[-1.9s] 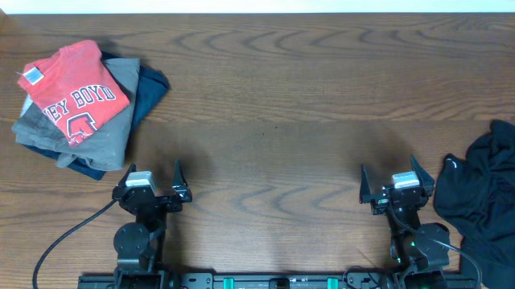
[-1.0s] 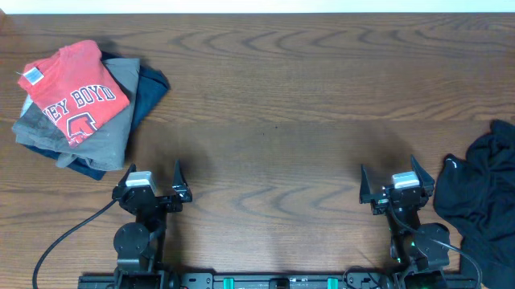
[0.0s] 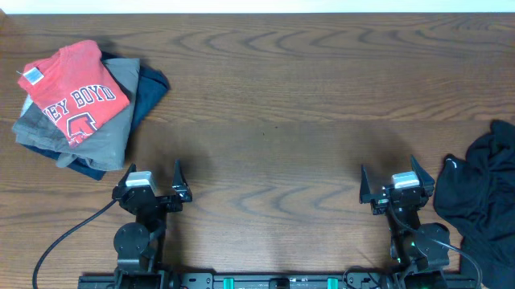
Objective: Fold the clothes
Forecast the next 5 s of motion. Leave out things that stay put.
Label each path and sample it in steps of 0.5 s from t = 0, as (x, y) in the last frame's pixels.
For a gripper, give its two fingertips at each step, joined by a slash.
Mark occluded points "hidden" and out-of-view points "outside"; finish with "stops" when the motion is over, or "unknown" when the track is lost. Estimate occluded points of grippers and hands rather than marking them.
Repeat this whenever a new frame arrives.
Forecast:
robot's left gripper: (136, 165)/(178, 161) (137, 165)/(179, 161) (138, 166)/(180, 162) (141, 166)/(184, 162) (144, 173)/(187, 168) (145, 174)/(188, 170) stops
robot's right gripper: (363, 166)/(409, 157) (363, 165)/(408, 158) (362, 170)/(405, 167) (363, 173)/(405, 170) (383, 167)/(425, 179) (426, 176)/(457, 201) (448, 176)/(456, 184) (420, 153)/(420, 153) (335, 91)/(337, 91) (400, 140)/(425, 152) (425, 161)/(446, 174)

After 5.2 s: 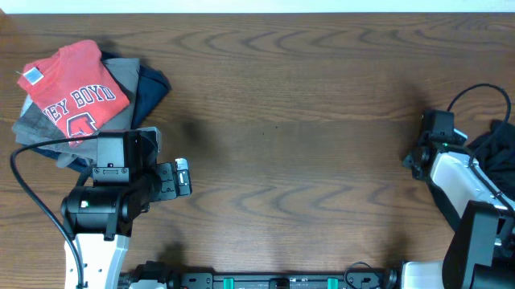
black t-shirt: (484, 194) (475, 187) (442, 161) (404, 137) (371, 128) (370, 128) (370, 128) (370, 128) (318, 117) (287, 114) (282, 114)
robot's left gripper: (146, 177)/(188, 172) (146, 177)/(188, 172) (146, 177)/(188, 173) (146, 173)/(188, 168) (154, 170)/(194, 162) (204, 158)/(238, 152) (250, 149)/(282, 150) (282, 153)/(294, 156) (214, 111)/(217, 110) (185, 163)/(215, 147) (210, 173)/(237, 168)
robot's right gripper: (420, 161)/(441, 175) (426, 171)/(426, 172) (403, 157)/(403, 157) (293, 79)/(307, 79) (344, 119)/(382, 129) (416, 152)/(453, 177) (422, 164)/(459, 190) (422, 164)/(459, 190) (420, 166)/(458, 192) (416, 165)/(453, 192) (413, 165)/(449, 192)

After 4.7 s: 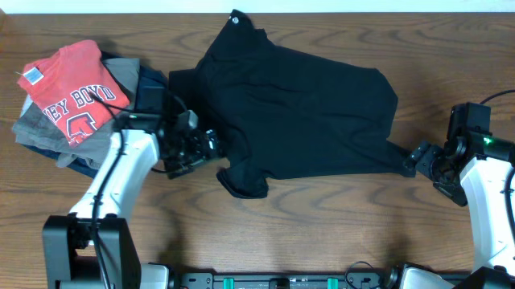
black t-shirt: (282, 114) (282, 114) (282, 114) (280, 119) (275, 127) (275, 127) (275, 127) (274, 129) stops
robot's left gripper: (197, 167)/(228, 156) (214, 175)/(240, 172) (213, 177)/(236, 173) (211, 219)/(212, 219) (187, 212)/(225, 200) (188, 198)/(221, 190) (197, 191)/(218, 188) (203, 198)/(204, 198) (202, 192)/(203, 192) stops
robot's right gripper: (414, 165)/(451, 192) (413, 165)/(449, 192) (413, 167)/(449, 193) (412, 168)/(449, 194) (413, 167)/(450, 193) (413, 167)/(450, 193) (413, 167)/(450, 193) (408, 173)/(440, 196) (382, 147)/(403, 158) (360, 138)/(385, 144) (382, 108)/(382, 108)

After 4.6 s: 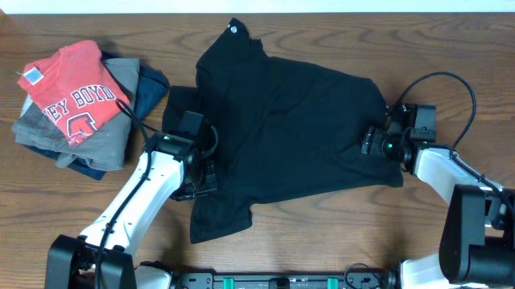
black t-shirt: (273, 133) (275, 133) (278, 132) (279, 132) (279, 132) (279, 132) (279, 132) (283, 122) (281, 108) (296, 132) (307, 130)
robot's left gripper: (202, 192)/(203, 192) (202, 192)/(203, 192) (202, 192)/(203, 192) (202, 192)/(203, 192) (202, 192)/(203, 192) (202, 192)/(203, 192) (202, 192)/(203, 192) (201, 190)/(202, 190) (191, 123)/(192, 123) (115, 80)/(117, 80) (148, 30)/(149, 29)
robot's right gripper: (360, 137)/(384, 143) (396, 91)/(396, 92) (391, 134)/(421, 158) (381, 171)/(408, 195) (389, 173)/(405, 191) (380, 174)/(399, 195) (387, 182)/(392, 188) (386, 183)/(386, 183) (435, 129)/(435, 129) outside outside

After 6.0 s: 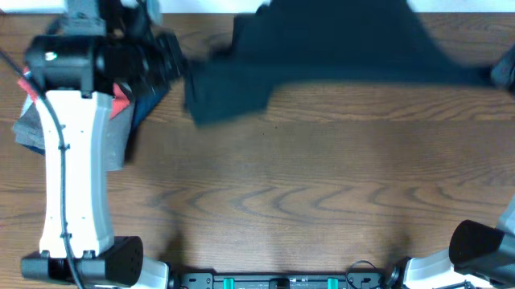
black t-shirt: (315, 48) (310, 142) (310, 145) (308, 137) (308, 136) (308, 136) (308, 136) (309, 138) (311, 142) (311, 153) (311, 153)
robot's left gripper: (192, 77)/(193, 76) (213, 189)/(214, 188) (214, 190)/(215, 190) (223, 156)/(224, 156) (222, 154)/(222, 154) (211, 153)/(229, 145) (197, 177)/(223, 167) (193, 185)/(220, 178) (199, 186)/(210, 183) (193, 193)/(201, 191) (177, 161)/(202, 153)
robot's right gripper: (511, 90)/(511, 90) (483, 188)/(483, 188) (482, 191)/(482, 191) (470, 161)/(470, 161) (453, 156)/(453, 156) (433, 140)/(445, 149) (434, 165)/(451, 176) (423, 178)/(440, 190) (432, 196)/(432, 196) (435, 203)/(451, 216) (438, 180)/(461, 200)

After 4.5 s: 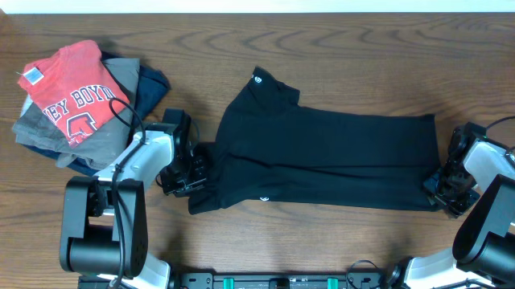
robot's left gripper: (193, 193)/(201, 191) (177, 161)/(202, 153) (178, 164)/(205, 155) (179, 164)/(205, 155) (179, 163)/(205, 154) (180, 149)/(210, 139) (186, 88)/(218, 85) (213, 68)/(243, 69) (237, 72)/(264, 75) (255, 68)/(281, 74) (267, 76)/(269, 77)
robot's right gripper: (435, 203)/(451, 216) (438, 180)/(461, 200) (432, 175)/(453, 194) (441, 182)/(441, 182) (429, 159)/(429, 159) (426, 135)/(438, 147) (440, 99)/(461, 115) (436, 108)/(457, 124) (436, 113)/(457, 130) stops

